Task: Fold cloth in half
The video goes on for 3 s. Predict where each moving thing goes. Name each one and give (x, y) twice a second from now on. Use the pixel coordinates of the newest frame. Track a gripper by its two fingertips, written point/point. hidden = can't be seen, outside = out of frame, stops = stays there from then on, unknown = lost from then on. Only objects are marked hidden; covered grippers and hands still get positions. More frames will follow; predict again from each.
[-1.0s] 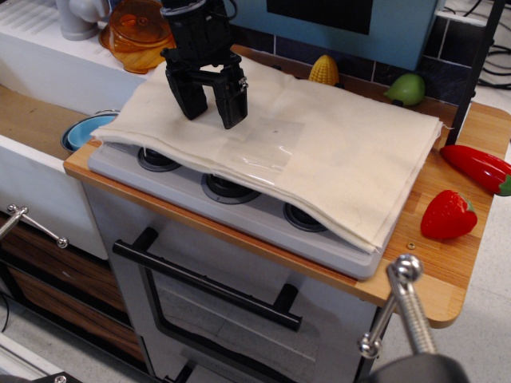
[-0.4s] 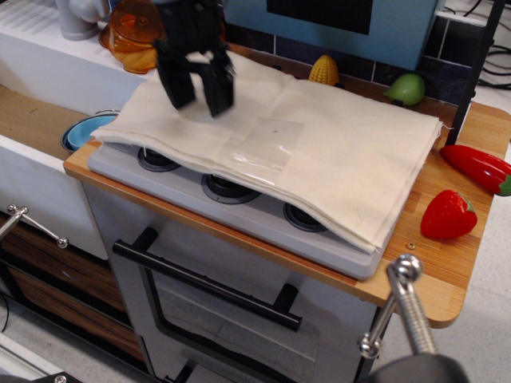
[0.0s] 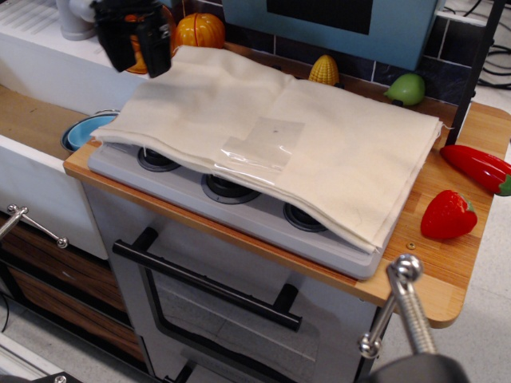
cream cloth: (280, 136) (280, 136) (280, 137) (292, 138) (311, 140) (329, 142) (339, 144)
black robot gripper: (124, 69)/(159, 75) (112, 107)/(145, 112) (120, 118)/(145, 120) (160, 97)/(177, 103) (205, 81)/(218, 88) (278, 86)/(292, 92) (331, 96)/(346, 103)

